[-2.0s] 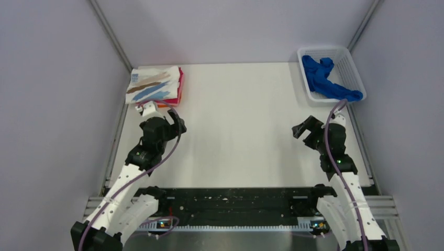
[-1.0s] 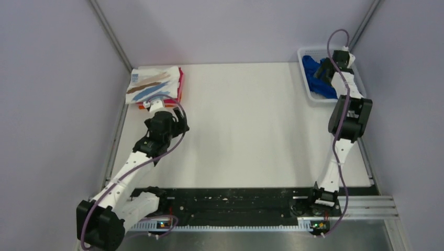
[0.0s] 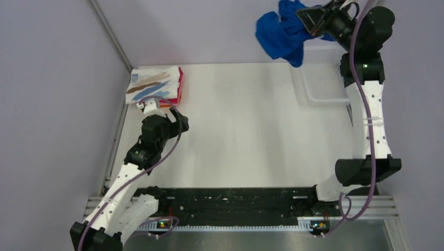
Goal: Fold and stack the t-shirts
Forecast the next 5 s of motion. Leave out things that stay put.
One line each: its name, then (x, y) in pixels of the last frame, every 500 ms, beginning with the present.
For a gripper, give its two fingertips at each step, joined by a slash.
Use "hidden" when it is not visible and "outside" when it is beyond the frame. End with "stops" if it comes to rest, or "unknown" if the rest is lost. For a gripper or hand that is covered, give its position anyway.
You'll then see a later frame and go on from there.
blue t-shirt with panda print: (287, 33) (241, 99) (248, 139) (248, 139) (248, 139) (237, 129) (228, 116) (226, 104) (227, 105) (232, 102) (237, 100)
robot's left gripper: (168, 125)/(186, 117) (168, 128)/(185, 120) (173, 134)/(190, 126) (189, 142)/(203, 135) (200, 138)/(208, 134) (200, 130)/(200, 130) (173, 94)/(173, 94) (120, 69)/(120, 69) (138, 35)/(138, 35) (151, 10)/(151, 10) (158, 86)/(158, 86)
robot's right gripper: (297, 12)/(297, 12) (255, 84)/(256, 84) (271, 105)/(287, 107) (250, 152)/(267, 150) (246, 178)/(263, 172) (264, 166)/(264, 166) (290, 95)/(290, 95) (337, 52)/(337, 52) (317, 29)/(317, 29) outside (322, 72)/(322, 72)

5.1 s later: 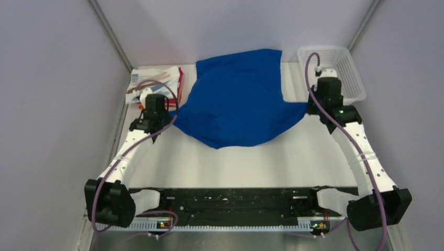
blue t-shirt with panda print: (239, 100) (236, 113) (237, 114) (237, 109) (238, 103) (238, 103) (238, 103) (238, 103) (238, 108) (236, 123) (233, 136)
robot's left gripper: (165, 116)/(165, 116) (172, 145)/(172, 145) (160, 123)/(160, 123) (165, 117)/(165, 117) (169, 114)/(182, 106) (194, 139)/(205, 132) (200, 132)/(207, 126) (204, 128)/(204, 128) (204, 131)/(204, 131) (197, 160)/(197, 160) (186, 175)/(187, 175)
robot's right gripper: (312, 104)/(312, 104) (311, 130)/(311, 130) (318, 113)/(318, 113) (311, 113)/(311, 113) (301, 105)/(316, 107) (246, 133)/(256, 131) (244, 132)/(253, 132) (247, 132)/(247, 132) (246, 136)/(246, 136) (245, 177)/(245, 177) (240, 179)/(254, 174)

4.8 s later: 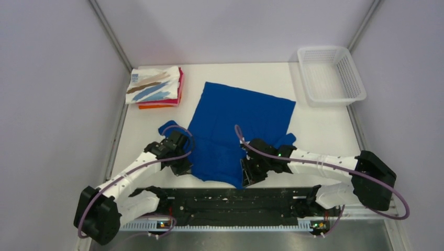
blue t-shirt with panda print: (234, 136) (232, 137) (232, 137) (232, 137) (247, 135) (248, 129) stops
robot's left gripper: (190, 171)/(190, 171) (175, 182)/(187, 175) (188, 154)/(205, 145) (197, 159)/(213, 151) (200, 137)/(217, 129) (231, 90)/(243, 81) (209, 93)/(226, 87) (220, 171)/(231, 172) (221, 182)/(230, 183) (222, 177)/(228, 177) (221, 172)/(221, 172)
robot's right gripper: (243, 185)/(247, 184) (246, 152)/(265, 149) (247, 118)/(265, 119) (238, 111)/(254, 112) (260, 119)/(275, 125) (240, 141)/(256, 143) (254, 130)/(271, 133) (273, 131)/(291, 137) (276, 132)/(294, 138) (277, 132)/(295, 138) (278, 135)/(297, 141)

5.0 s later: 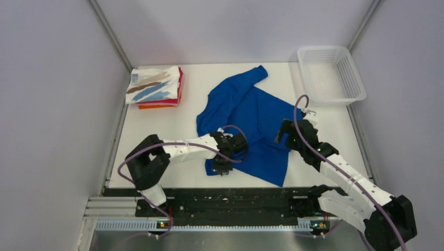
blue t-shirt with panda print: (248, 127) (249, 127) (247, 124) (248, 116) (248, 116) (248, 117) (248, 117) (247, 116) (245, 109) (238, 99) (223, 122)
robot's left gripper: (222, 173)/(222, 173) (189, 156)/(189, 156) (178, 154)/(178, 154) (179, 144)/(179, 144) (179, 149)/(179, 149) (181, 149)/(181, 149) (180, 149)/(180, 149) (180, 148)/(180, 148) (173, 123)/(173, 123) (136, 80)/(136, 80) (51, 90)/(51, 90)
robot's right gripper: (278, 135)/(297, 141) (264, 145)/(282, 148) (251, 136)/(269, 139) (270, 122)/(288, 127) (286, 143)/(304, 152) (287, 154)/(299, 159) (292, 154)/(293, 154) (293, 148)/(293, 148) (299, 121)/(299, 121) (329, 79)/(329, 79) (380, 73)/(380, 73)

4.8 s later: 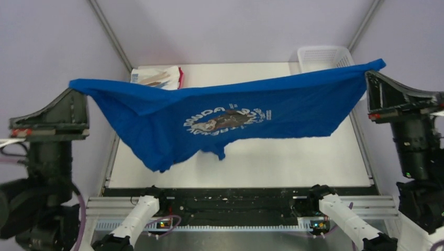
blue t-shirt with panda print: (222, 113) (224, 142) (232, 153) (238, 152) (238, 151) stops
robot's left gripper: (81, 77)/(81, 77) (80, 68)/(80, 68) (176, 72)/(176, 72) (185, 84)/(200, 78) (193, 95)/(208, 87) (196, 105)/(211, 97) (198, 101)/(212, 91) (204, 98)/(216, 87) (210, 97)/(221, 85) (221, 92)/(231, 80) (220, 89)/(231, 79)
robot's right gripper: (369, 68)/(369, 68) (357, 74)/(357, 74) (300, 95)/(300, 95) (286, 91)/(301, 96) (264, 113)/(280, 116) (272, 108)/(288, 114) (268, 97)/(285, 101) (258, 120)/(275, 123) (259, 120)/(275, 123) (259, 120)/(276, 122) (247, 109)/(264, 107)

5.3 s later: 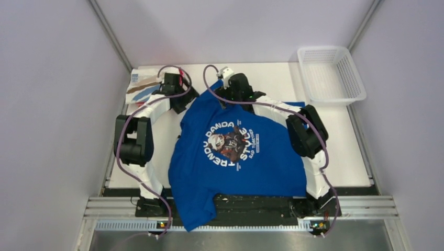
robot's left gripper: (187, 108)/(199, 96) (188, 119)/(195, 113) (188, 119)/(194, 114) (187, 119)/(194, 114) (187, 119)/(193, 114) (185, 120)/(191, 115) (185, 120)/(191, 115) (184, 120)/(190, 115) (180, 122)/(193, 112) (197, 126)/(215, 120) (194, 126)/(210, 119)
robot's right gripper: (220, 101)/(232, 93) (218, 101)/(223, 95) (214, 101)/(220, 94) (208, 98)/(214, 92) (210, 100)/(215, 94) (212, 98)/(216, 94) (218, 96)/(218, 96) (231, 87)/(231, 87) (236, 86)/(251, 79) (257, 129)/(274, 129) (262, 125)/(280, 128)

